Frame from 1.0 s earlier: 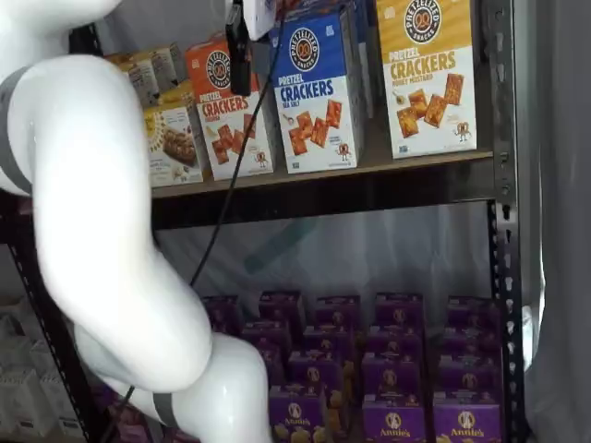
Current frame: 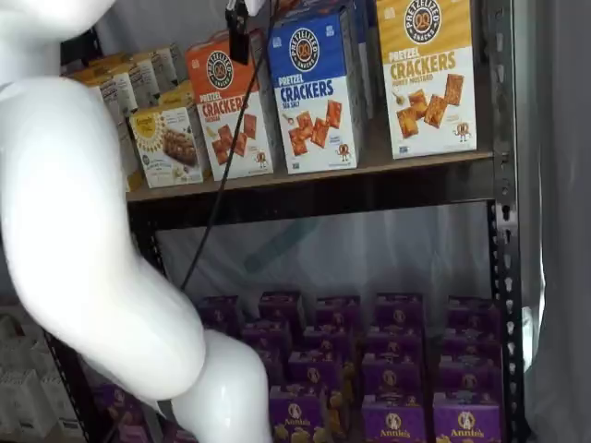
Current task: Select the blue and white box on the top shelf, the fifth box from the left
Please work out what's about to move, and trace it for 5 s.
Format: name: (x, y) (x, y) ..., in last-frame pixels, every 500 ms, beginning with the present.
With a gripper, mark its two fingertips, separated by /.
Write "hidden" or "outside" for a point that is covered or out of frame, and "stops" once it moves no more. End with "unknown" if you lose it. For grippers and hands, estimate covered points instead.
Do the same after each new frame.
blue and white pretzel cracker box: (316, 91) (316, 91) (316, 92) (315, 92) (313, 93) (312, 94) (312, 94) (311, 95) (308, 96) (303, 98) (299, 101)
robot gripper: (239, 63)/(259, 50) (259, 50)/(276, 37) (277, 44)/(292, 32) (294, 50)/(306, 38) (295, 55)/(306, 44) (295, 61)/(305, 51) (295, 66)/(305, 56) (295, 67)/(304, 59) (292, 67)/(301, 59) (287, 67)/(296, 59) (282, 66)/(291, 58)

